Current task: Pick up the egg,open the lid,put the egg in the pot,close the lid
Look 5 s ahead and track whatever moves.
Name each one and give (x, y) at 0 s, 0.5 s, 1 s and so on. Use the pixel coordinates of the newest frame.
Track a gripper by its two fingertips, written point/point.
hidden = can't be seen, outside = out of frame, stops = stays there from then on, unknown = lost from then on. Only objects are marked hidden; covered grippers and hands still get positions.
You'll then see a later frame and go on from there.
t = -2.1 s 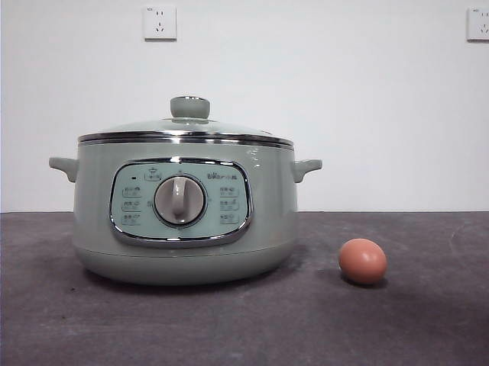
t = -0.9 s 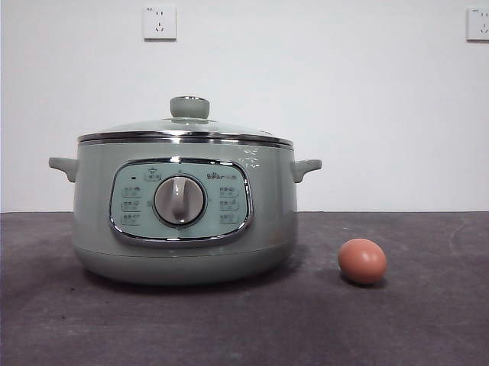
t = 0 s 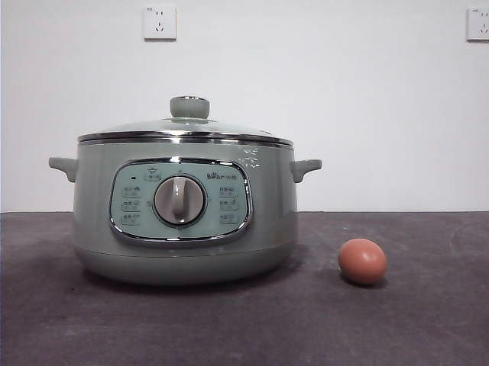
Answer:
brown egg: (362, 262) (362, 262) (362, 262) (362, 262) (362, 262) (374, 208) (407, 113) (443, 37) (449, 24) (449, 24) (429, 26)
glass pot lid with knob: (186, 128) (186, 128) (186, 128) (186, 128) (186, 128) (186, 128) (186, 128) (186, 128) (186, 128) (184, 128) (180, 116)
left gripper: outside outside outside outside outside outside outside (160, 106)/(213, 82) (167, 117)/(218, 106) (173, 116)/(210, 111) (166, 99)/(200, 91)
right gripper: outside (424, 53)/(476, 70) (335, 202)/(414, 217) (321, 250)/(393, 257) (334, 261)/(384, 261) (350, 208)/(395, 204) (382, 111)/(431, 112) (415, 33)/(471, 40) (421, 18)/(478, 27) (421, 18)/(478, 27) (402, 20)/(457, 30)

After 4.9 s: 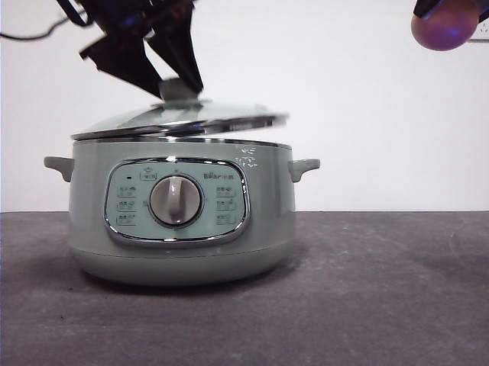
brown egg: (445, 21) (365, 47) (216, 115) hidden hidden hidden hidden hidden hidden hidden hidden
glass pot lid with knob: (180, 116) hidden hidden hidden hidden (123, 6) (163, 84) (176, 113) (184, 121) (188, 126) (183, 127)
left gripper: (166, 99)/(200, 91) outside outside outside outside outside (157, 53)/(195, 58) (168, 88)/(205, 92) (173, 102)/(209, 101) (176, 112)/(212, 108) (172, 113)/(208, 111)
right gripper: (417, 16)/(474, 25) (343, 37)/(388, 52) (197, 113)/(231, 119) (182, 200)/(215, 206) (214, 100)/(268, 96) outside outside outside outside outside outside

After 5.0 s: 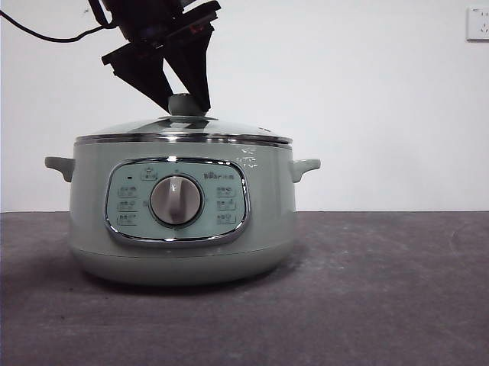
left gripper: (172, 113)/(208, 111) (170, 113)/(205, 111) (167, 114)/(204, 111) (164, 91)/(207, 77) outside outside outside outside outside outside outside

